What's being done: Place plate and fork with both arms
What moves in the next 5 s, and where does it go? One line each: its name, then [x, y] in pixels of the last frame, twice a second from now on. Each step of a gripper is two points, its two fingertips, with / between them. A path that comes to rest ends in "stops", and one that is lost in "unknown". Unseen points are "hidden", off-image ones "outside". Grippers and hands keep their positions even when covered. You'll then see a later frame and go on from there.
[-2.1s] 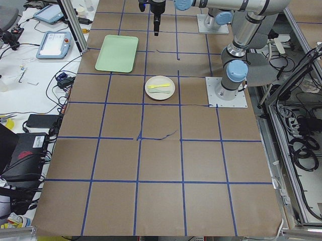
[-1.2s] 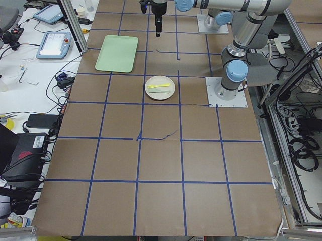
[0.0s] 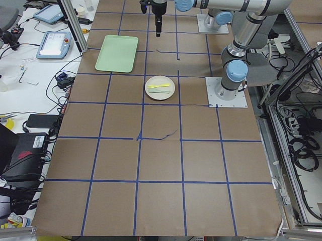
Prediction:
round cream plate: [160, 88] [160, 88] [160, 88] [160, 88] [160, 88] [156, 84] [150, 79] [136, 67] [121, 54] [117, 53] [115, 53]
yellow plastic fork: [159, 86] [159, 86] [159, 86] [159, 86] [159, 86] [155, 82] [151, 78] [137, 66] [123, 54] hidden [116, 52]
pale green spoon: [159, 91] [159, 91] [159, 91] [159, 91] [159, 91] hidden hidden hidden hidden hidden [116, 56]
robot's left gripper: [158, 37]/[157, 27] [158, 41]/[157, 31] [157, 75]/[157, 64] [164, 99]/[163, 89] [165, 102]/[165, 96] [165, 100]/[165, 99] [158, 95]/[157, 94] [139, 77]/[139, 77] [122, 63]/[122, 62] [117, 60]/[117, 60] [119, 61]/[118, 56]

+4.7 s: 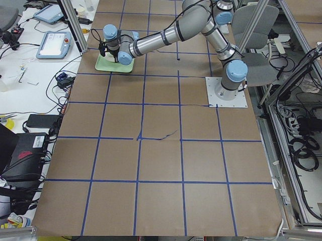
robot's left gripper: [118, 61]/[118, 60] [121, 59]/[120, 51] [136, 43]/[134, 33] [155, 35]/[153, 25] [160, 36]/[158, 27] stops
robot's right gripper: outside outside outside [153, 1]/outside [133, 7]/outside [123, 37]/[124, 29] [122, 53]/[124, 47] [122, 54]/[123, 50] stops

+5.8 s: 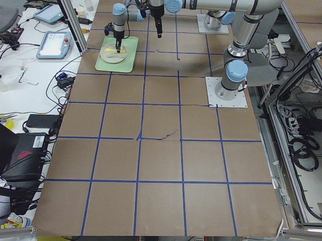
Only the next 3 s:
yellow plastic fork: [115, 51] [116, 43] [117, 39] [119, 41] stops
robot's right gripper: [120, 53]/[120, 51] [118, 45]/[118, 44] [122, 42]/[123, 40] [126, 37]/[127, 32] [137, 14]/[139, 7] [150, 4]/outside [153, 1]/outside

